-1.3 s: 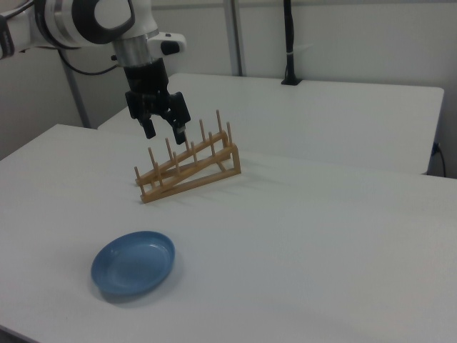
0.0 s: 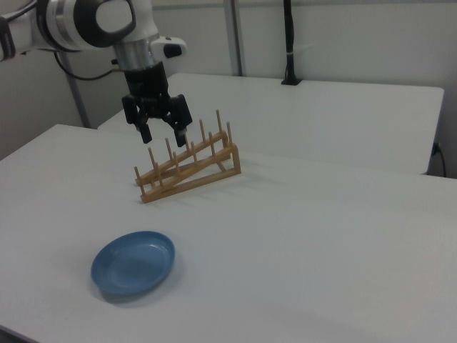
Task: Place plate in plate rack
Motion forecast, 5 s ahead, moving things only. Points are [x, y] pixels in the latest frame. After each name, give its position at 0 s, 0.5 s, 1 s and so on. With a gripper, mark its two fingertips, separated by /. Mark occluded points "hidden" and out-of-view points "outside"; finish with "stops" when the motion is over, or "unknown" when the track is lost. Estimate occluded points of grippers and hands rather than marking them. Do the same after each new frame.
blue plate: [133, 263] [133, 263] [133, 260] [137, 241] [140, 222] [143, 193] [147, 130] [162, 118] [178, 107] [180, 109] [180, 116]
gripper: [182, 145]/[151, 142] [182, 187]/[145, 188] [184, 234]/[154, 235] [179, 259]/[168, 259] [177, 251]/[175, 252] [178, 179]/[176, 180] [173, 123]/[172, 123] [174, 103]/[173, 103] [190, 102]/[189, 102] [194, 108]/[193, 108] [188, 111]/[187, 111]

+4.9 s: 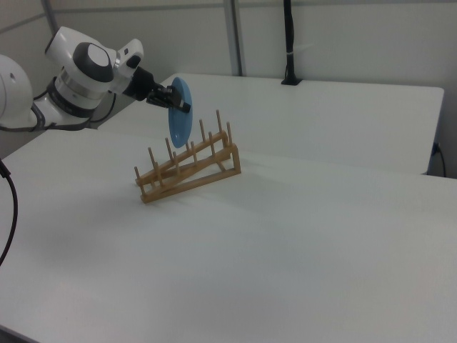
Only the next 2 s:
blue plate: [180, 112] [180, 129] [181, 139] stops
gripper: [190, 109]/[189, 109] [187, 122]/[186, 123] [190, 123]/[180, 127] [186, 113]/[170, 114] [172, 121]/[153, 117]

